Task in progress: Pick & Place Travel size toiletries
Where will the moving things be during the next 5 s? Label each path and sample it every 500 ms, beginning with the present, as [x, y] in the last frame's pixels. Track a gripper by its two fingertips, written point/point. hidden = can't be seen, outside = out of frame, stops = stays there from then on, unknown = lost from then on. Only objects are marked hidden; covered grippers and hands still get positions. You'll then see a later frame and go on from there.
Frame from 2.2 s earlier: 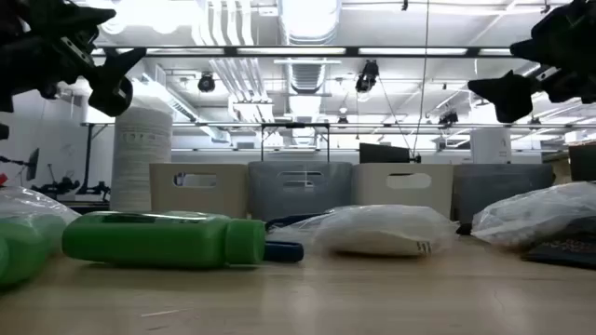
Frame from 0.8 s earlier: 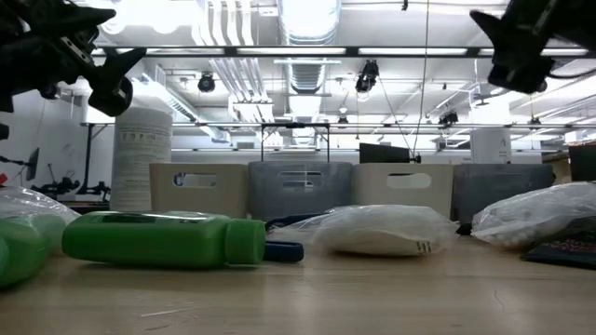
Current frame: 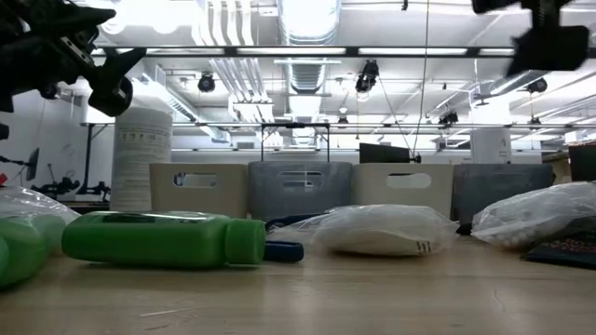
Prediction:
dark toothbrush with capped head: hidden hidden hidden hidden hidden hidden hidden [577, 175] [539, 150] [488, 116] hidden
robot's right gripper: [499, 16]/[510, 79] [590, 139]/[584, 152] outside/[594, 193] outside/[590, 222] outside outside outside outside [504, 98]/[505, 99] [463, 126]/[466, 126] [455, 167]/[462, 167]

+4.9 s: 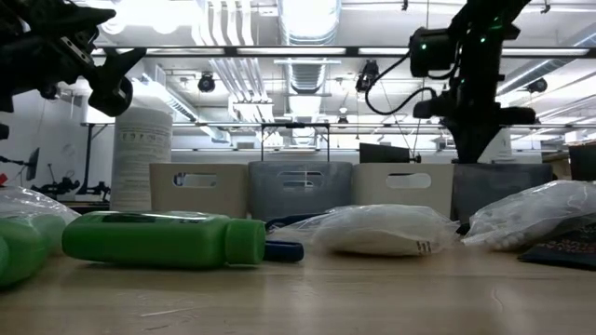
green bottle: hidden hidden hidden hidden hidden hidden hidden hidden [531, 69] [399, 138] hidden
robot's right gripper: [462, 164]/[467, 165] [446, 147]/[464, 151] [527, 122]/[545, 135] outside outside outside outside outside [478, 63]/[486, 82] [384, 138]/[401, 147] [376, 134]/[407, 151]

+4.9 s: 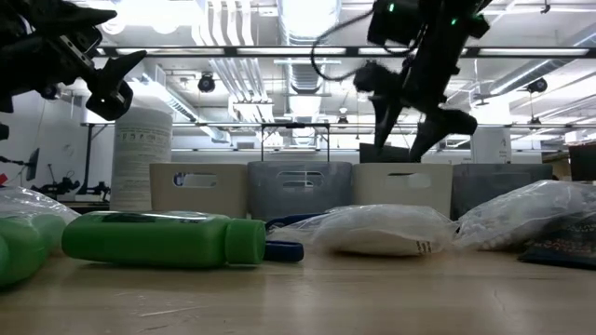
robot's left gripper: [145, 64]/[119, 27] [145, 64]/[119, 27] [146, 56]/[127, 12] [158, 69]/[149, 31] [161, 59]/[154, 20] [175, 80]/[173, 37] [199, 80]/[196, 39] [200, 100]/[201, 61] [201, 98]/[201, 59] [212, 84]/[209, 43] [240, 42]/[229, 1]
robot's right gripper: [376, 147]/[406, 161] [448, 122]/[485, 141] [518, 126]/[558, 144] [530, 149]/[562, 161] [537, 149]/[564, 163] [566, 152]/[584, 164] [574, 155]/[589, 165] [532, 192]/[545, 197] [523, 224]/[526, 221] [522, 241]/[524, 235] [500, 135]/[503, 146]

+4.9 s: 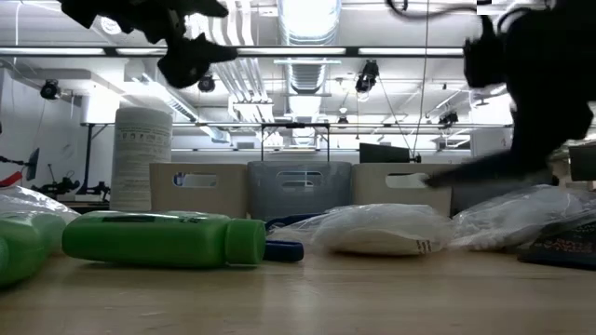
toothpaste box: [484, 169] [448, 56] [408, 6] [392, 2] [393, 4] [393, 4] [399, 6] [273, 67] [288, 89] [302, 111] [311, 124]
robot's left gripper: [235, 51]/[227, 11] [289, 17]/[282, 6] outside outside outside outside outside [246, 54]/[246, 55] [265, 95]/[265, 95] [279, 111]/[279, 111] [293, 127]/[293, 127]
robot's right gripper: [508, 169]/[511, 176] [489, 12]/[488, 37] outside outside outside outside outside outside/[467, 13] [453, 8]/[481, 41] [475, 17]/[499, 43] [482, 21]/[506, 45]

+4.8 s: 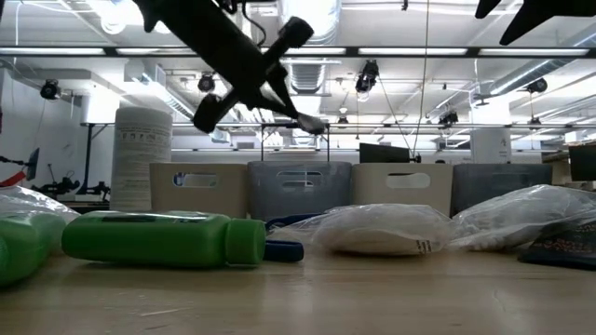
dark blue toothbrush: [300, 221] [300, 221] [300, 221] [300, 221] [300, 221] [300, 221] [300, 221] [301, 219] [322, 140] [352, 24] hidden
robot's left gripper: [293, 112]/[293, 112] [291, 141]/[295, 137] [292, 111]/[312, 93] [265, 53]/[272, 26] [246, 110]/[231, 97] [292, 159]/[280, 156] [314, 206]/[305, 211] [306, 230]/[298, 236] [303, 160]/[300, 159] outside outside
robot's right gripper: [480, 20]/[503, 44] [480, 20]/[507, 47] [488, 21]/[517, 51] outside [588, 91]/outside outside outside outside outside/[594, 38] outside outside

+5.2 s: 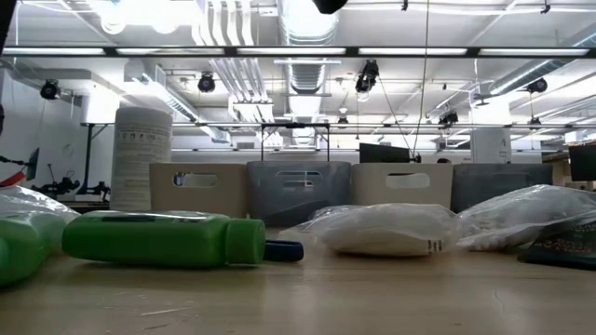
dark blue toothbrush: hidden hidden hidden hidden hidden [410, 8] [475, 74] [475, 133] [465, 158] hidden hidden
robot's left gripper: outside outside outside outside outside [369, 13]/outside [324, 71]/[320, 49] [268, 81]/[257, 56] [237, 82]/[221, 52] [248, 85]/[239, 58] [243, 82]/[233, 51]
robot's right gripper: outside outside outside outside outside outside [489, 67]/[492, 67] [480, 114]/[483, 114] [461, 153]/[466, 154] [465, 174]/[479, 174] [455, 173]/[492, 175]

